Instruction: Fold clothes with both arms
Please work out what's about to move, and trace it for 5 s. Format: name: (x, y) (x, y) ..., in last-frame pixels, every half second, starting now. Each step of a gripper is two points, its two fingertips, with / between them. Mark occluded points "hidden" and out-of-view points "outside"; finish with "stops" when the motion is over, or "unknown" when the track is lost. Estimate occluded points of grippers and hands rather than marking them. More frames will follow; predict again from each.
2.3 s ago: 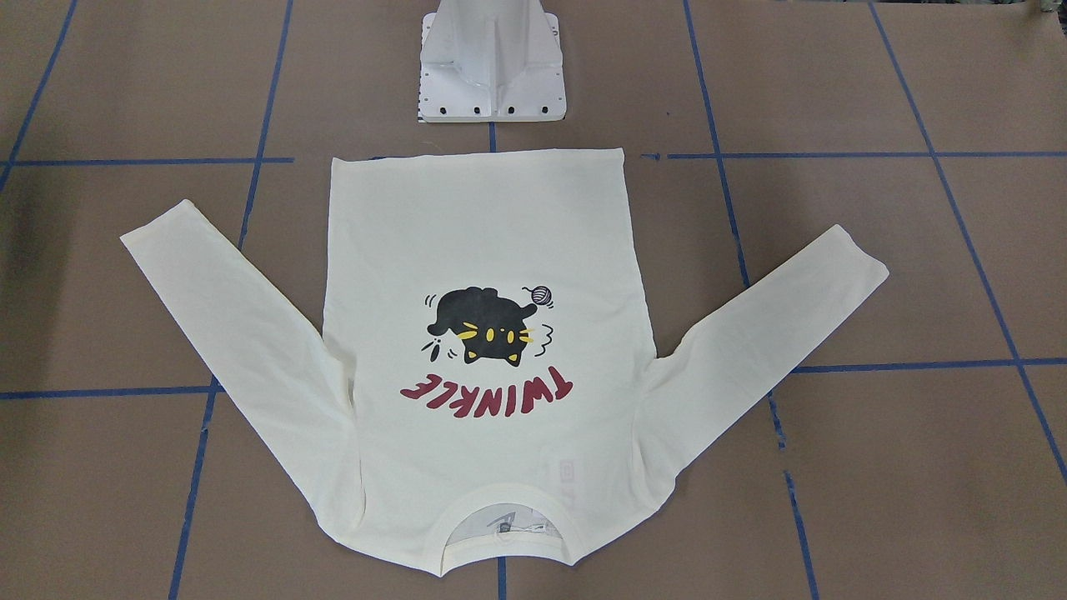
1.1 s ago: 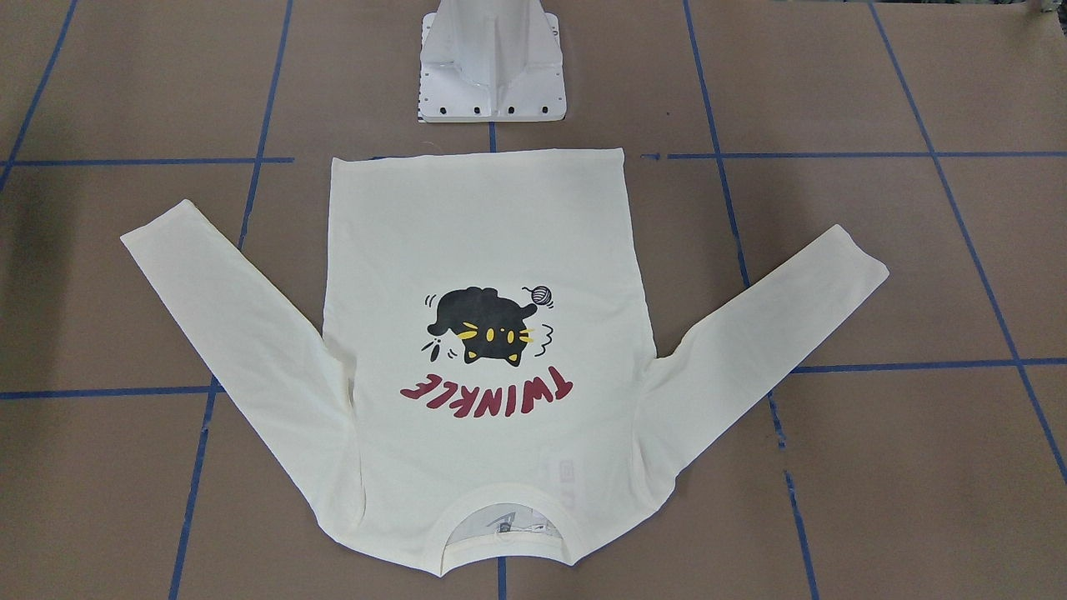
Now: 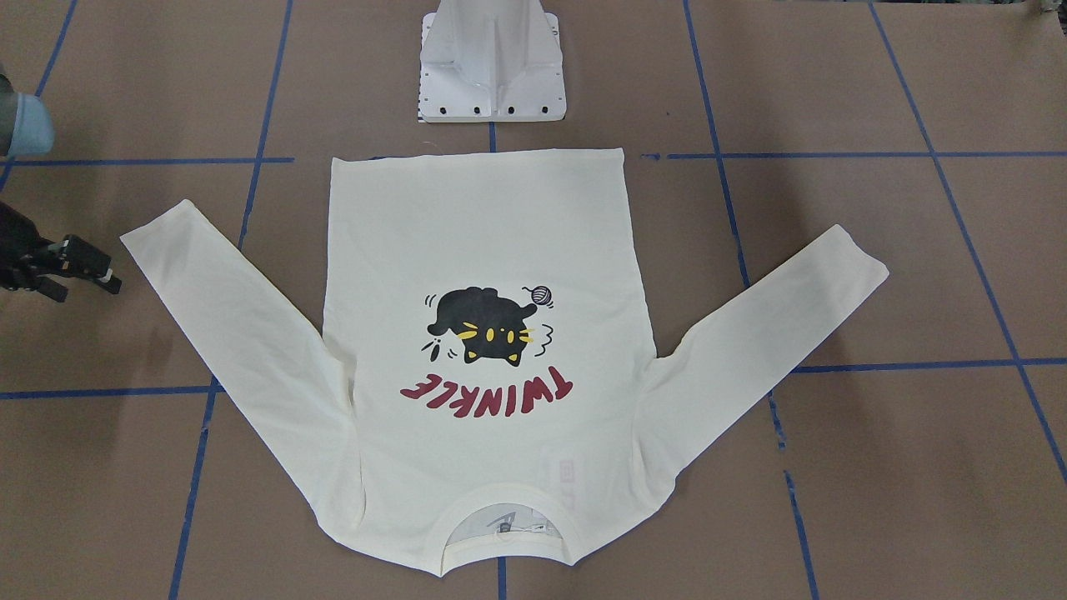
cream long-sleeved cat-print shirt: (495, 355) (495, 355) (495, 355) (495, 355) (497, 355) (498, 355) (507, 358) (516, 362) stops
robot's left gripper: outside outside outside outside outside outside outside outside outside outside/(1065, 273) (988, 317)/(933, 293)
robot's right gripper: (136, 281)/(91, 286) (138, 246)/(95, 246) (153, 242)/(112, 238) (151, 244)/(115, 240) (135, 243)/(133, 243) (176, 242)/(176, 242) (343, 281)/(342, 281) (561, 343)/(560, 343) (646, 329)/(644, 329) (687, 290)/(663, 293) (713, 303)/(647, 307)

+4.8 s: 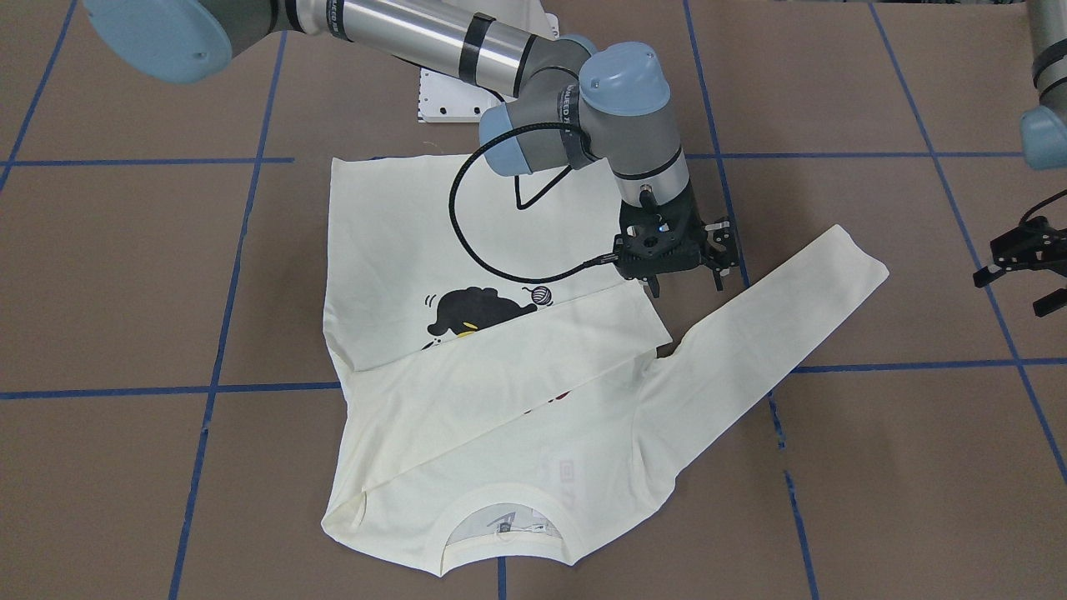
cream long-sleeved cat-print shirt: (523, 360) (523, 360) (523, 360) (523, 360) (523, 360) (523, 360) (522, 360) (517, 360) (506, 360) (496, 360) (491, 360)
robot's left gripper: (1035, 312)/(978, 285) (939, 317)/(885, 304) (930, 282)/(883, 276) (909, 274)/(864, 269) (896, 270)/(855, 265) (887, 268)/(857, 265) (864, 265)/(863, 265) (770, 248)/(769, 248) (540, 269)/(539, 269) (342, 282)/(341, 282) (360, 273)/(322, 269)
robot's right gripper: (716, 289)/(661, 295) (620, 343)/(555, 341) (480, 384)/(419, 379) (459, 390)/(398, 386) (456, 392)/(395, 388) (451, 392)/(391, 387) (443, 392)/(384, 387) (393, 380)/(335, 376) (177, 337)/(121, 343) (115, 323)/(60, 333) (123, 320)/(69, 329)

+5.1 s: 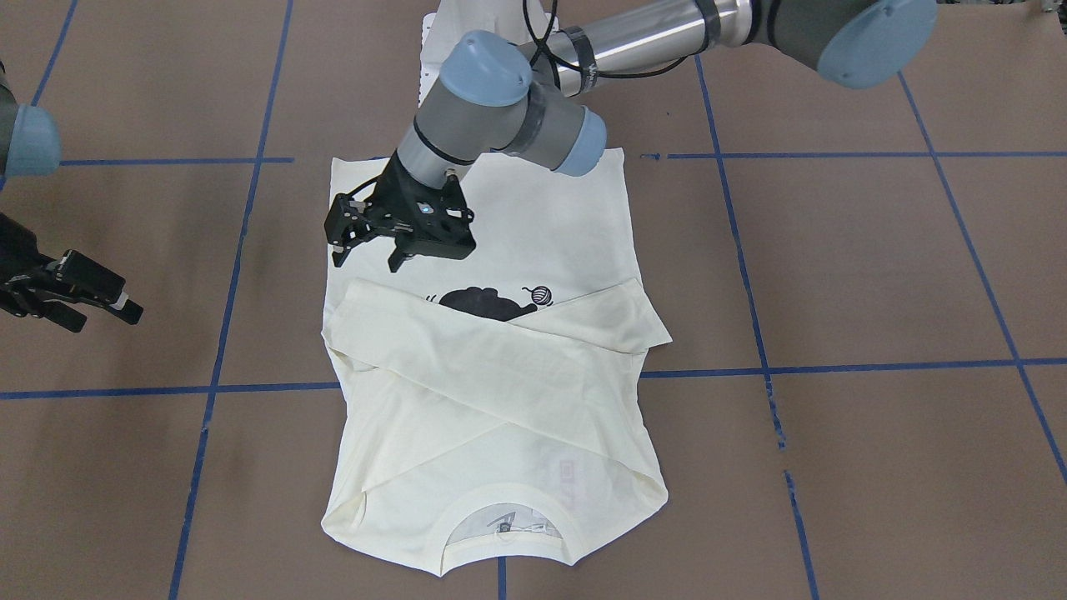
robot's left gripper: (384, 270)/(335, 264) (506, 275)/(448, 263) (601, 262)/(548, 251) (616, 257)/(563, 247) (618, 257)/(564, 247) (621, 258)/(568, 249) (628, 221)/(579, 221) (635, 164)/(593, 174) (631, 151)/(593, 162) (623, 155)/(601, 163) (606, 143)/(603, 144)
robot's right gripper: (140, 318)/(86, 326) (292, 267)/(244, 267) (382, 184)/(340, 178) (382, 164)/(346, 155) (359, 169)/(326, 160) (346, 170)/(333, 166) (344, 166)/(343, 166) (350, 161)/(349, 161) stops

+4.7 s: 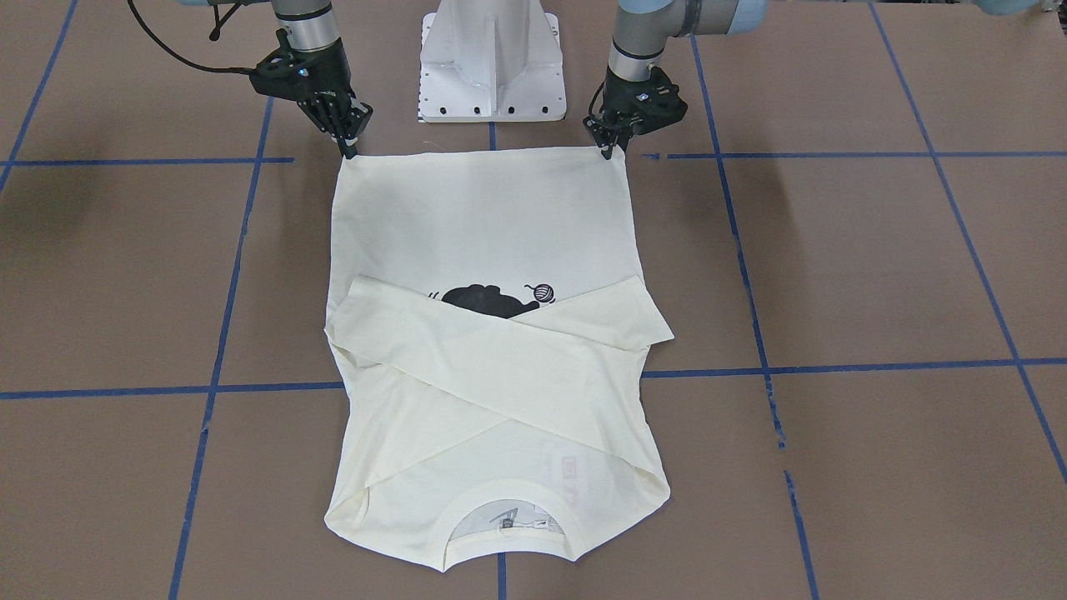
cream long-sleeved cat-print shirt: (492, 357) (492, 355) (490, 346) (482, 321) (475, 298) (474, 342) (474, 373) stops
robot's left gripper: (618, 154)/(604, 159) (603, 137)/(601, 138) (593, 117)/(591, 117) (597, 98)/(596, 98) (588, 108)/(587, 108) (621, 261)/(619, 261) (649, 379)/(647, 380) (656, 408)/(654, 408) (660, 417)/(657, 418) (683, 429)/(661, 433) (689, 431)/(666, 435)
robot's right gripper: (352, 160)/(351, 160) (348, 152)/(347, 152) (342, 138)/(340, 137) (332, 88)/(331, 88) (330, 89)/(329, 89) (321, 239)/(319, 239) (294, 376)/(293, 376) (296, 423)/(295, 422) (296, 436)/(294, 435) (332, 423)/(300, 413) (342, 300)/(306, 290)

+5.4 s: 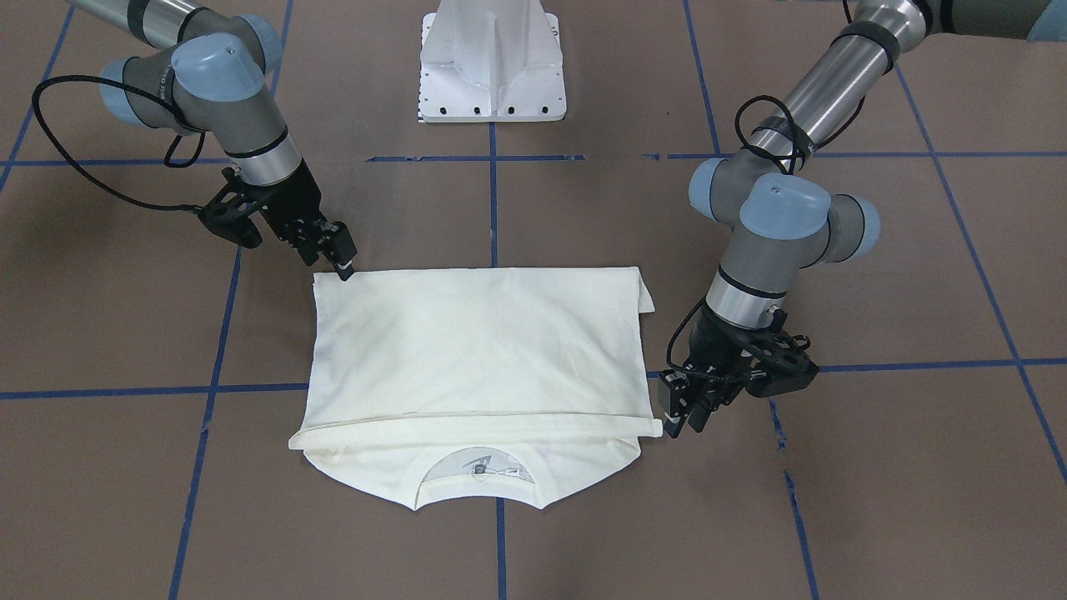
cream long-sleeved cat-print shirt: (477, 380) (477, 380) (470, 371) (461, 361) (450, 337) (431, 283) (413, 230) (403, 202) (403, 202) (424, 223) (451, 251)
robot's left gripper: (692, 431)/(669, 436) (694, 430)/(671, 435) (690, 416)/(667, 420) (717, 327)/(692, 328) (712, 262)/(687, 260) (654, 222)/(629, 219) (596, 204)/(569, 205) (583, 217)/(557, 220) (574, 213)/(553, 216) (565, 216)/(563, 216) (604, 280)/(602, 280)
robot's right gripper: (348, 278)/(315, 265) (335, 294)/(305, 279) (326, 290)/(321, 288) (323, 273)/(323, 273) (330, 187)/(330, 187) (353, 81)/(353, 81) (358, 42)/(358, 42) (367, 57)/(344, 54) (358, 107)/(316, 99) (355, 121)/(313, 112) (356, 128)/(314, 119)

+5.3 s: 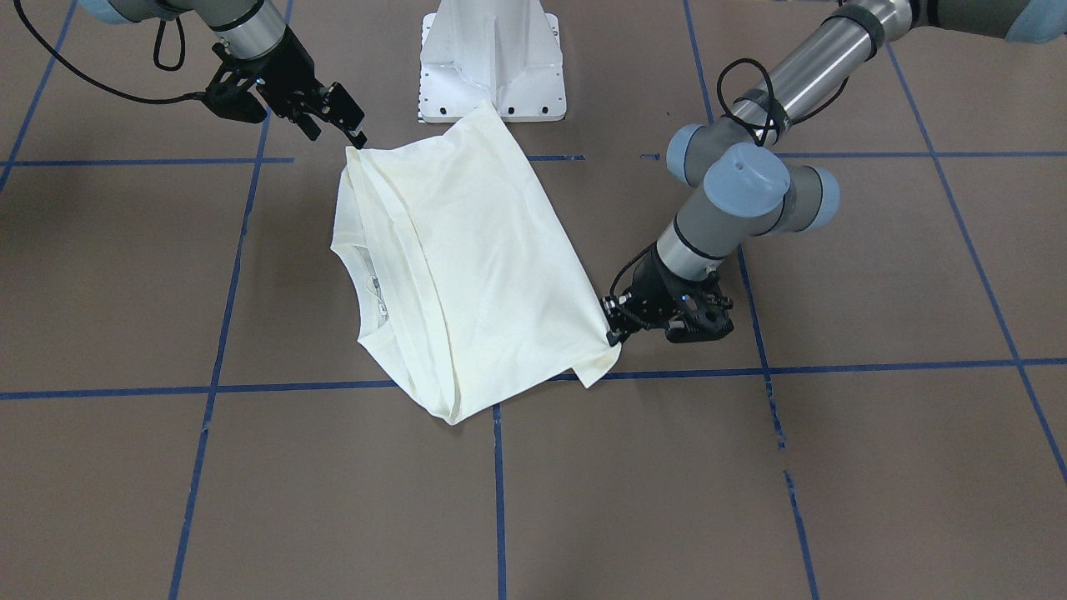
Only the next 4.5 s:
cream long-sleeved cat-print shirt: (465, 265) (472, 287) (478, 310) (483, 328) stops
robot's left gripper: (611, 344)/(609, 344) (587, 435)/(585, 435) (576, 449)/(571, 449) (612, 431)/(604, 431) (615, 430)/(608, 430) (616, 430)/(609, 430) (616, 429)/(608, 430) (618, 429)/(610, 430) (623, 427)/(615, 428) (636, 423)/(628, 423)
robot's right gripper: (364, 149)/(321, 142) (381, 186)/(334, 184) (425, 202)/(375, 199) (460, 214)/(412, 213) (450, 214)/(431, 214) (429, 211)/(428, 211) (414, 204)/(413, 204) (424, 203)/(404, 203) (451, 191)/(407, 181) (446, 193)/(408, 178)

